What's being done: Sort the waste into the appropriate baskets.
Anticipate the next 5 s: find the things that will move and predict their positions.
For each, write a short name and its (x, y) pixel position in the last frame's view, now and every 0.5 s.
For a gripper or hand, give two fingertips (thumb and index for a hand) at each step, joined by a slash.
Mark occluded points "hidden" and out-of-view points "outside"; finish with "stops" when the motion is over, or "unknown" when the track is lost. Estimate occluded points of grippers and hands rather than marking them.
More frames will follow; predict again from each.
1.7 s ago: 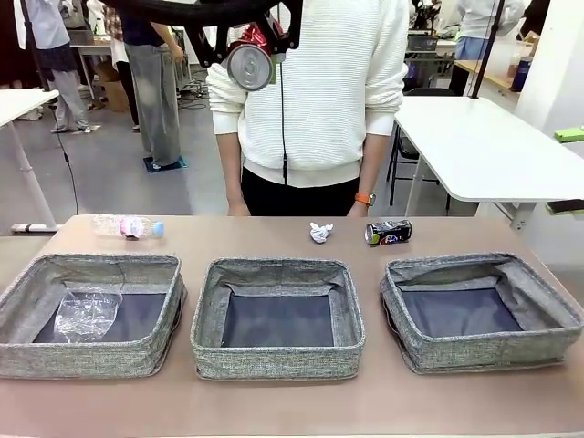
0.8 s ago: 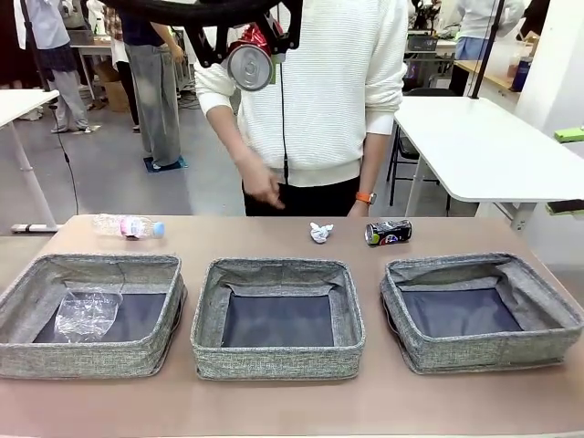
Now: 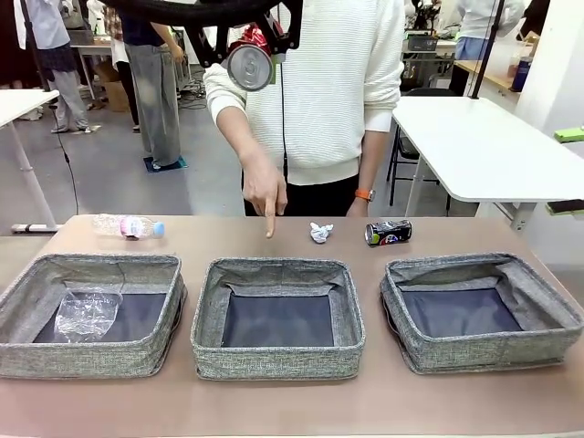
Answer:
red soda can: (253, 57) (248, 175) (253, 242) (267, 276) (297, 345) stops
hand on the left: (280, 214)/(269, 237) (281, 214)/(271, 237) (282, 214)/(271, 237) (282, 214)/(272, 237) (280, 214)/(272, 235) (248, 220)/(243, 234) (237, 221)/(230, 235) (227, 222)/(220, 235) (224, 223)/(217, 236) (231, 222)/(224, 236) (238, 221)/(230, 234)
hand on the right: (344, 222)/(349, 235) (344, 222)/(349, 235) (344, 222)/(349, 235) (344, 222)/(348, 235) (342, 222)/(347, 235) (334, 222)/(339, 235) (320, 220)/(325, 234) (318, 219)/(322, 233) (318, 220)/(323, 233) (325, 220)/(329, 234) (335, 204)/(337, 218)
robot's left gripper: (275, 83)/(257, 86) (271, 157)/(256, 159) (270, 263)/(257, 265) (290, 263)/(248, 267) (288, 261)/(248, 265) (320, 238)/(272, 251) (184, 22)/(190, 94) (6, 145)/(19, 206) (10, 137)/(23, 199) stops

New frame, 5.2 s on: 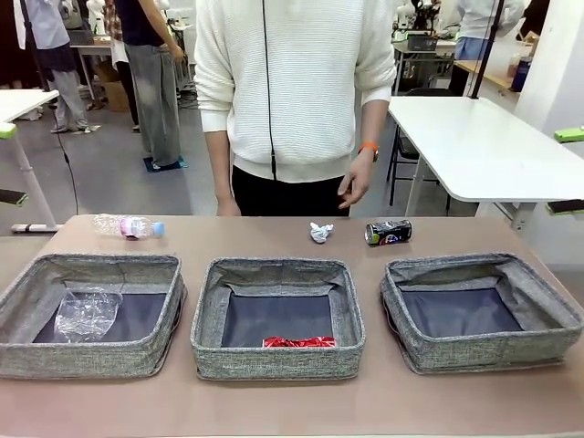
hand on the right: (339, 193)/(340, 207) (360, 185)/(387, 205) (357, 186)/(385, 209) (356, 185)/(384, 208) (354, 186)/(383, 209) (354, 186)/(382, 210) (352, 185)/(381, 209) stops
robot's right gripper: (548, 205)/(555, 138) (548, 205)/(555, 138) (537, 213)/(534, 150) (418, 224)/(387, 211) (445, 225)/(416, 230) (424, 209)/(416, 221) (417, 204)/(413, 219) (399, 215)/(402, 229) (388, 227)/(395, 242) (388, 238)/(391, 244) (388, 240)/(389, 241)

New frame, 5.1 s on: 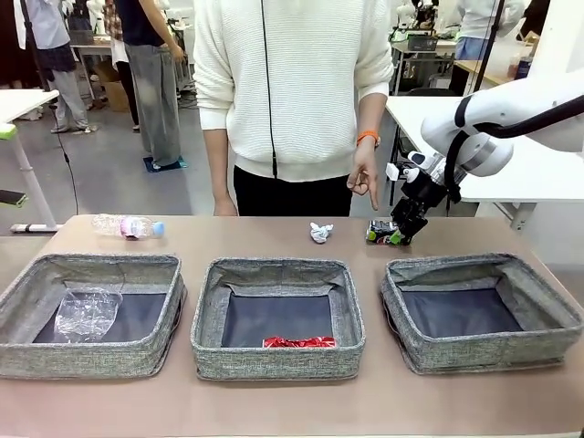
black soda can: (389, 233) (396, 224) (404, 218) (411, 214) (411, 214) (365, 205) (298, 155) (280, 106) (274, 89) stops
hand on the left: (236, 219)/(230, 233) (235, 219)/(228, 233) (229, 220)/(223, 234) (222, 222)/(216, 235) (218, 223)/(212, 237) (219, 224)/(212, 237) (222, 223)/(216, 237) (230, 222)/(223, 236) (237, 221)/(230, 235) stops
hand on the right: (349, 185)/(376, 210) (349, 185)/(376, 209) (339, 196)/(360, 217) (328, 210)/(340, 226) (321, 219)/(328, 233) (323, 220)/(329, 234) (327, 220)/(333, 234) (331, 221)/(336, 234) (334, 222)/(339, 236) stops
robot's right gripper: (388, 239)/(389, 241) (390, 241)/(390, 241) (396, 239)/(396, 239) (410, 194)/(410, 194) (410, 231)/(410, 231) (352, 239)/(352, 239) (294, 198)/(294, 198) (263, 127)/(263, 127) (261, 119)/(261, 119) stops

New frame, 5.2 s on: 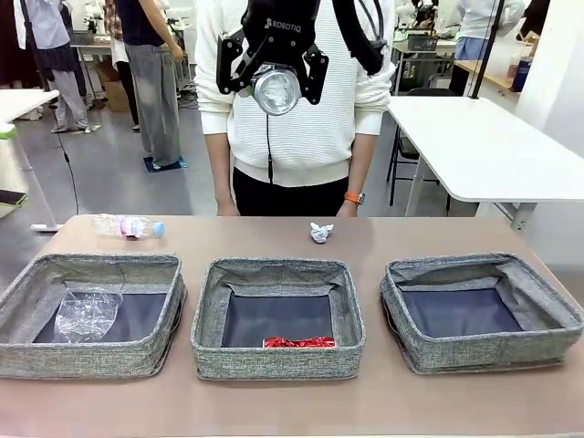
black soda can: (276, 89) (276, 89) (276, 89) (281, 121) (295, 201) (308, 281) (315, 306) (320, 316) stops
hand on the left: (238, 220)/(231, 234) (237, 219)/(230, 233) (237, 219)/(230, 232) (238, 218)/(231, 232) (239, 218)/(232, 232) (240, 218)/(233, 232) (238, 217)/(231, 231) (236, 216)/(229, 230) (231, 218)/(224, 232) (226, 220)/(220, 234) (222, 221)/(216, 235)
hand on the right: (335, 223)/(339, 236) (324, 196)/(321, 209) (300, 188)/(301, 206) (273, 199)/(287, 228) (273, 200)/(287, 230) (272, 202)/(287, 231) (272, 200)/(287, 229) (271, 197)/(286, 225) (280, 200)/(291, 221) (291, 204)/(298, 218) (321, 216)/(326, 229)
robot's right gripper: (262, 120)/(262, 120) (262, 120)/(262, 120) (262, 120)/(262, 120) (262, 120)/(262, 120) (266, 159)/(266, 159) (298, 313)/(298, 313) (301, 295)/(270, 294) (308, 296)/(267, 295) (309, 294)/(266, 291) (325, 237)/(294, 196) (499, 197)/(490, 138)

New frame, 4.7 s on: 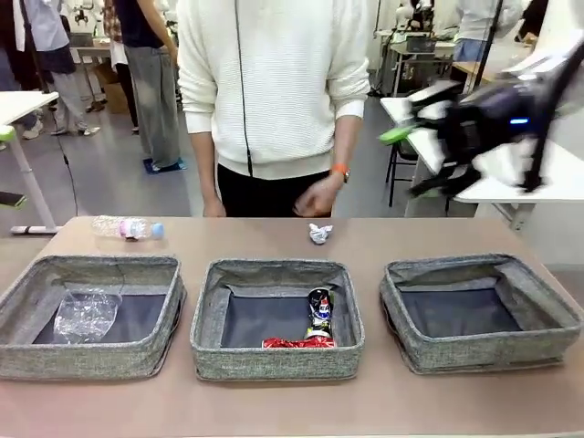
hand on the left: (224, 221)/(218, 235) (222, 222)/(216, 236) (224, 223)/(218, 236) (223, 219)/(214, 233) (199, 203)/(185, 219) (175, 186)/(155, 205) (167, 180)/(144, 199) (169, 181)/(146, 200) stops
hand on the right: (296, 205)/(300, 216) (329, 220)/(334, 234) (326, 220)/(332, 234) (330, 220)/(335, 234) (335, 220)/(340, 234) (340, 221)/(346, 234) stops
robot's left gripper: (9, 137)/(22, 198) (9, 137)/(22, 198) (9, 137)/(22, 198) (9, 137)/(22, 198) (9, 137)/(22, 198) (9, 137)/(22, 198) (9, 137)/(22, 198) (84, 211)/(62, 228) (73, 254)/(63, 231) (70, 236)/(73, 204) (64, 244)/(65, 213)
robot's right gripper: (398, 197)/(376, 145) (545, 190)/(547, 127) (542, 191)/(543, 128) stops

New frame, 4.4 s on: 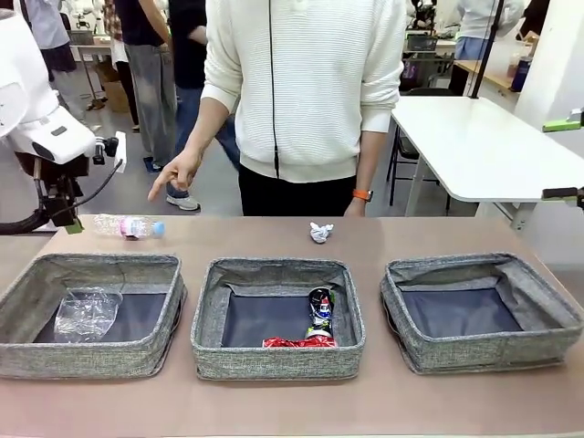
clear plastic bottle with blue cap: (128, 227) (128, 227) (128, 227) (128, 227) (128, 227) (128, 227) (128, 227) (129, 222) (131, 215) (132, 209) (134, 202)
hand on the left: (172, 182)/(150, 200) (172, 182)/(150, 200) (173, 182)/(151, 200) (173, 183)/(151, 201) (174, 184)/(153, 202) (174, 184)/(153, 203) (174, 184)/(153, 203) (179, 189)/(160, 207) (187, 197)/(171, 214) (195, 205)/(182, 220) (203, 212)/(193, 227)
hand on the right: (343, 221)/(348, 235) (344, 221)/(348, 235) (344, 221)/(349, 235) (345, 222)/(349, 235) (345, 222)/(349, 235) (345, 222)/(349, 235) (344, 222)/(349, 235) (340, 221)/(345, 235) (334, 221)/(339, 235) (327, 220)/(332, 234) (321, 220)/(326, 233)
robot's left gripper: (74, 231)/(78, 198) (64, 244)/(65, 213) (83, 220)/(80, 195) (86, 216)/(93, 197) (111, 231)/(124, 209) (117, 241)/(131, 221) (124, 233)/(128, 227) (122, 231)/(127, 225) (119, 233)/(121, 229) (139, 199)/(134, 196) (139, 199)/(134, 196)

